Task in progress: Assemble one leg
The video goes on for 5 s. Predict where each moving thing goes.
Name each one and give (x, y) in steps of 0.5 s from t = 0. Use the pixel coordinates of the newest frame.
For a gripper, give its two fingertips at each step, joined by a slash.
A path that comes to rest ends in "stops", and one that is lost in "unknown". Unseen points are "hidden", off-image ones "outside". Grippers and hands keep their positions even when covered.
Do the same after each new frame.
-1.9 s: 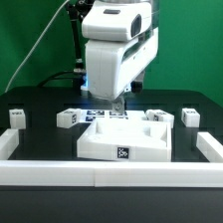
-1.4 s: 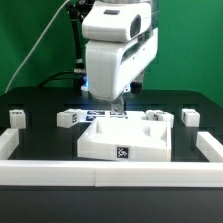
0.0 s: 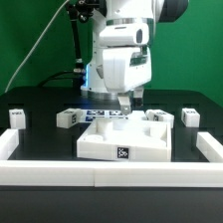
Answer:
white square tabletop: (126, 139) (126, 139) (125, 139) (118, 140) (117, 140) (123, 143) (128, 145) (143, 148) (161, 150) (164, 151) (164, 151)
gripper: (128, 114)/(137, 108) (135, 128)/(142, 120) (135, 130)/(142, 123) (138, 127)/(139, 126) (137, 127)/(138, 126) (135, 128)/(136, 128) (137, 129)/(137, 128) (146, 131)/(145, 130) (164, 135)/(163, 134) (165, 138)/(161, 131) (166, 140)/(160, 130)

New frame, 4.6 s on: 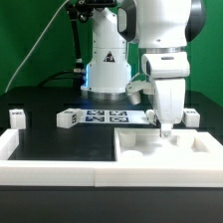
gripper: (165, 139)/(161, 130) (166, 140)/(160, 130) (166, 119)/(165, 112) (172, 109)/(176, 104) (170, 108)/(190, 104) (175, 108)/(204, 105) (176, 108)/(206, 105) (176, 107)/(205, 105) (178, 110)/(207, 109) (182, 115)/(210, 114) (180, 119)/(208, 119)

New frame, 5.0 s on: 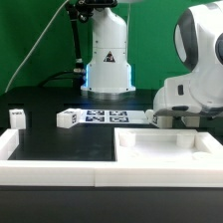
white table leg with tags: (191, 117) (191, 117) (191, 114) (190, 102) (189, 94) (186, 94) (186, 93) (191, 90) (190, 94) (188, 99) (188, 106)
gripper: (180, 119)/(208, 119) (186, 121)/(202, 120) (188, 120)/(200, 120) (186, 100)/(199, 100) (187, 98)/(201, 97) (180, 100)/(193, 98) (183, 82)/(198, 80) (185, 78)/(199, 77) (187, 80)/(201, 78) (175, 91)/(190, 90) (180, 91)/(195, 89)

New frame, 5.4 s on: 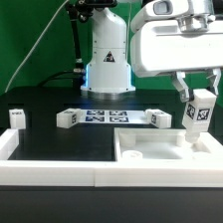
white square tabletop: (164, 151) (164, 151) (164, 151) (162, 151) (160, 150) stops
white table leg with tags: (199, 115) (203, 117) (206, 126) (205, 130) (203, 134) stops
gripper: (192, 101)/(208, 99) (196, 102)/(213, 101) (200, 111)/(216, 110) (199, 118)/(215, 117) (196, 121)/(212, 120) (186, 122)/(221, 121) (184, 120)/(220, 118) (183, 125)/(219, 121) (190, 124)/outside (189, 125)/outside (185, 124)/outside

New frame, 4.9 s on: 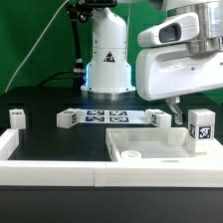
white square tabletop: (160, 150) (162, 150) (164, 149) (165, 149) stops
white table leg with tags: (201, 135) (202, 134) (203, 134) (204, 135) (204, 135) (205, 136) (206, 137) (206, 137) (206, 137) stops
gripper: (186, 124)/outside (191, 125)/(215, 120) (195, 124)/(213, 121) (194, 123)/(212, 123) (201, 122)/(214, 125) (202, 122)/(211, 125) (192, 121)/outside (186, 125)/outside (187, 127)/outside (198, 126)/(218, 125) (194, 126)/(212, 128)

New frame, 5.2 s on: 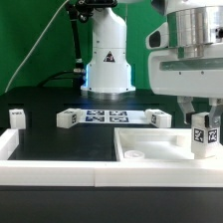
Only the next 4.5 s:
gripper: (195, 125)/(210, 128) (200, 125)/(207, 129) (197, 122)/(218, 130) (190, 124)/outside (185, 126)/outside (184, 128)/outside (196, 127)/(216, 127) (199, 125)/(216, 129) (206, 124)/(214, 129) (205, 123)/(214, 131)

